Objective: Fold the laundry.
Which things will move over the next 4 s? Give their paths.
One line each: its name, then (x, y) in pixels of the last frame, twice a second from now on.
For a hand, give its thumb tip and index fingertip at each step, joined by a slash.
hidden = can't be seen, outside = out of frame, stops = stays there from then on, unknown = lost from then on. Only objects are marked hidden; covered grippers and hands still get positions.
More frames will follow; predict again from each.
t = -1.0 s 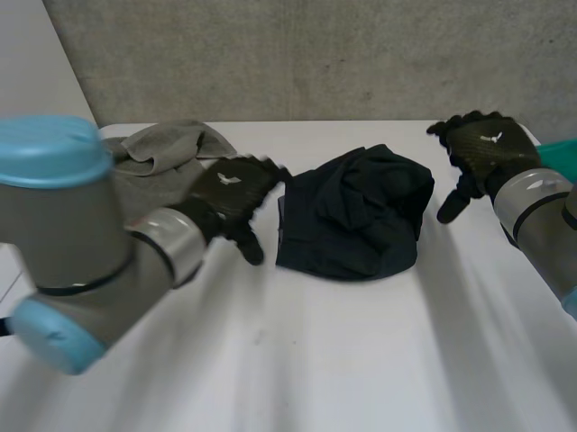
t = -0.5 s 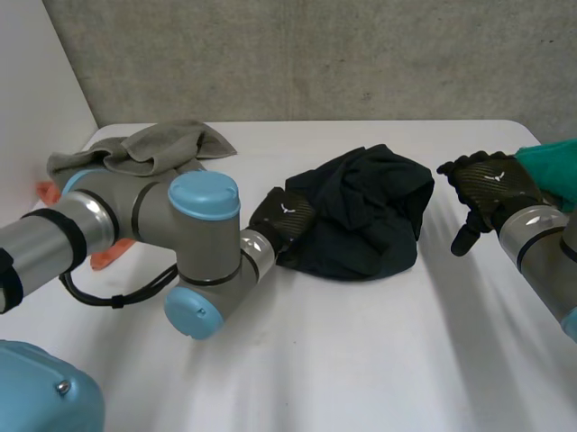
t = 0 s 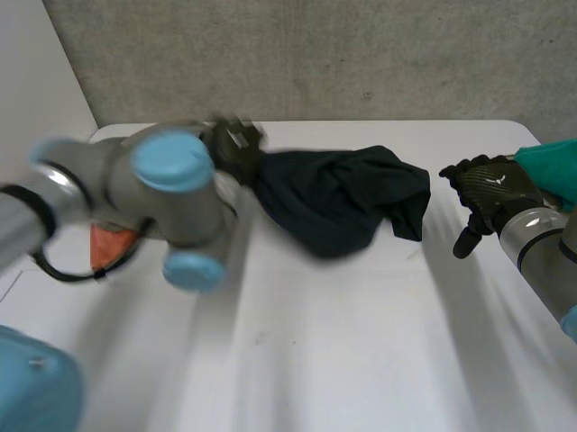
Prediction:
dark navy shorts: (338, 196) (270, 266) (288, 273) (285, 271) (270, 261) (255, 251) (276, 174) (296, 96) (308, 50)
left robot hand: (254, 180)/(261, 147) (370, 203)/(394, 162) (240, 265)/(275, 184) (204, 381)/(222, 310) (185, 301)/(201, 254) (166, 220)/(180, 197) outside outside outside
right robot hand: (459, 254)/(441, 174) (458, 255)/(440, 173) (419, 255)/(376, 181) (399, 281)/(361, 227) (386, 303)/(350, 235) (373, 324)/(338, 243) outside outside outside

